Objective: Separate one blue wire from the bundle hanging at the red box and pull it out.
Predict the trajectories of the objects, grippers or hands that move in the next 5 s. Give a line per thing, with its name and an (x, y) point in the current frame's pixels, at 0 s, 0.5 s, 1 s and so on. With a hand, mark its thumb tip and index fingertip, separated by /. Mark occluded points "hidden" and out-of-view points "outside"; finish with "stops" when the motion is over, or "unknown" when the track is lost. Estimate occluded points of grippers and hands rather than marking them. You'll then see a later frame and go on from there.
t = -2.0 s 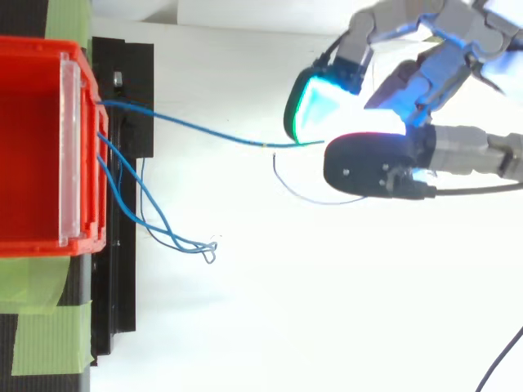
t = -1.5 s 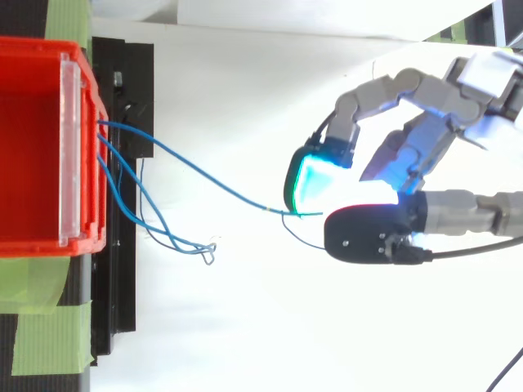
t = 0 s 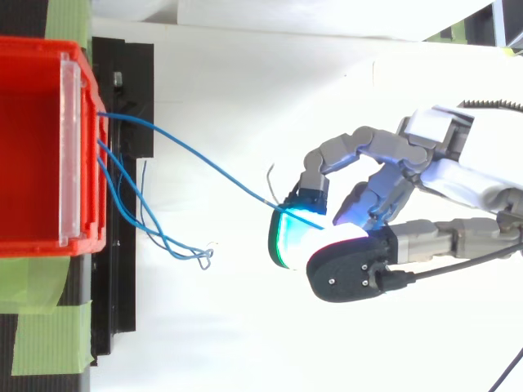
single blue wire: (232, 180) (231, 179) (232, 178) (235, 178) (236, 169) (244, 162) (256, 160) (258, 156) stops
robot hand: (310, 274)/(292, 266) (307, 269)/(293, 265) (307, 265)/(294, 264) (312, 260)/(298, 260) (314, 237)/(302, 244) (321, 220)/(309, 231) (333, 214)/(318, 225) (338, 209)/(324, 220) (339, 207)/(323, 216) stops

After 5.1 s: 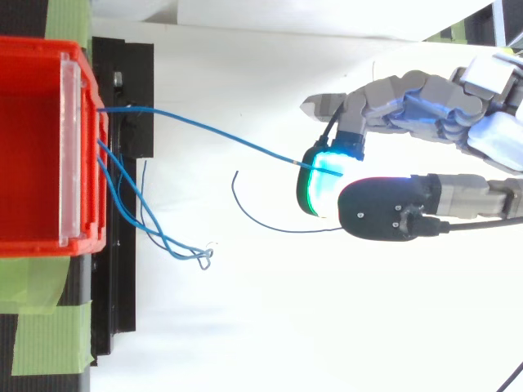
single blue wire: (256, 154) (257, 154) (257, 154) (257, 154) (257, 153) (257, 152) (258, 155) (258, 155) (262, 156) (276, 160) (300, 167)
robot hand: (341, 208)/(320, 216) (341, 208)/(320, 216) (341, 209)/(321, 216) (341, 209)/(322, 217) (341, 209)/(322, 217) (341, 209)/(322, 217) (342, 206)/(323, 217) (343, 206)/(323, 218) (346, 207)/(327, 219) (368, 219)/(350, 228) (412, 245)/(389, 249)

